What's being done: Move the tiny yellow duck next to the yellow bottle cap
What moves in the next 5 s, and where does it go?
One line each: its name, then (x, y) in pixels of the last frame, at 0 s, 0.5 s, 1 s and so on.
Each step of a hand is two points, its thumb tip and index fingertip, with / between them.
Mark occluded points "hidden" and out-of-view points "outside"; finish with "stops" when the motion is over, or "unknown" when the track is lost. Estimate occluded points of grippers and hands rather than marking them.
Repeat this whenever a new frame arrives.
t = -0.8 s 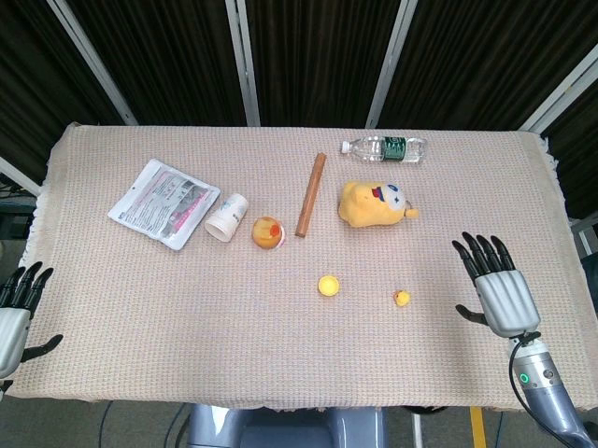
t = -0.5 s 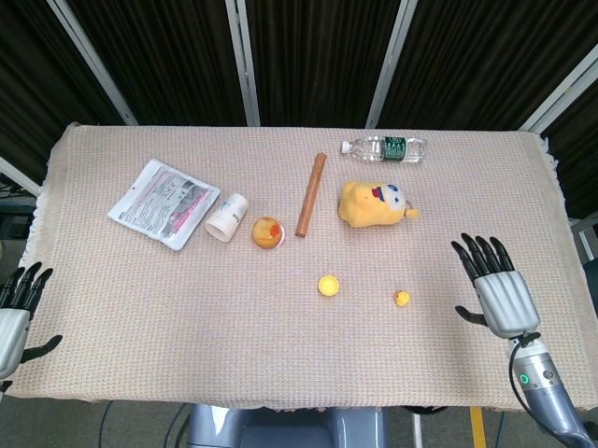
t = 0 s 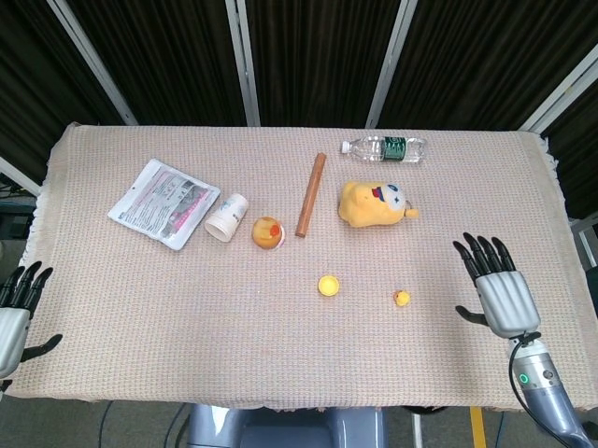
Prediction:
right robot hand: (457, 307)/(454, 242) (426, 311)/(420, 254) (394, 314)/(386, 267) (361, 313)/(355, 280) (359, 310)/(355, 281) (369, 306)/(366, 279) (377, 306)/(375, 281) (382, 303)/(382, 280) (390, 303)/(391, 280) (395, 303)/(398, 284) (397, 303)/(400, 286)

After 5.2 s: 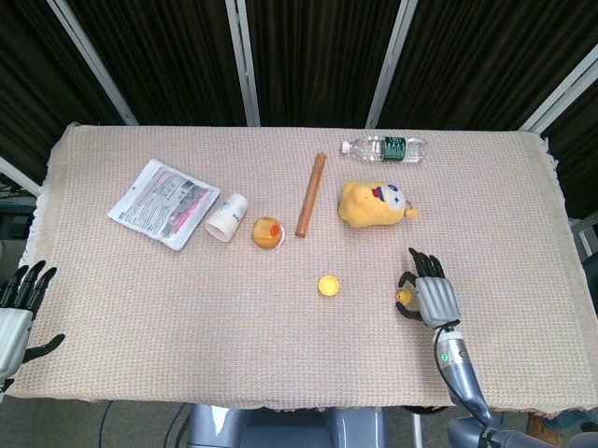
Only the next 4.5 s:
tiny yellow duck: (404, 296) (406, 296) (395, 291) (365, 293) (342, 287) (335, 287) (332, 287) stops
right robot hand: (397, 303)/(400, 287) (402, 302)/(405, 288) (391, 298)/(394, 284) (362, 300)/(363, 285) (338, 295)/(338, 281) (331, 295)/(331, 281) (328, 295)/(328, 281) (328, 299)/(324, 276) (346, 298)/(334, 253) (366, 290)/(348, 233)

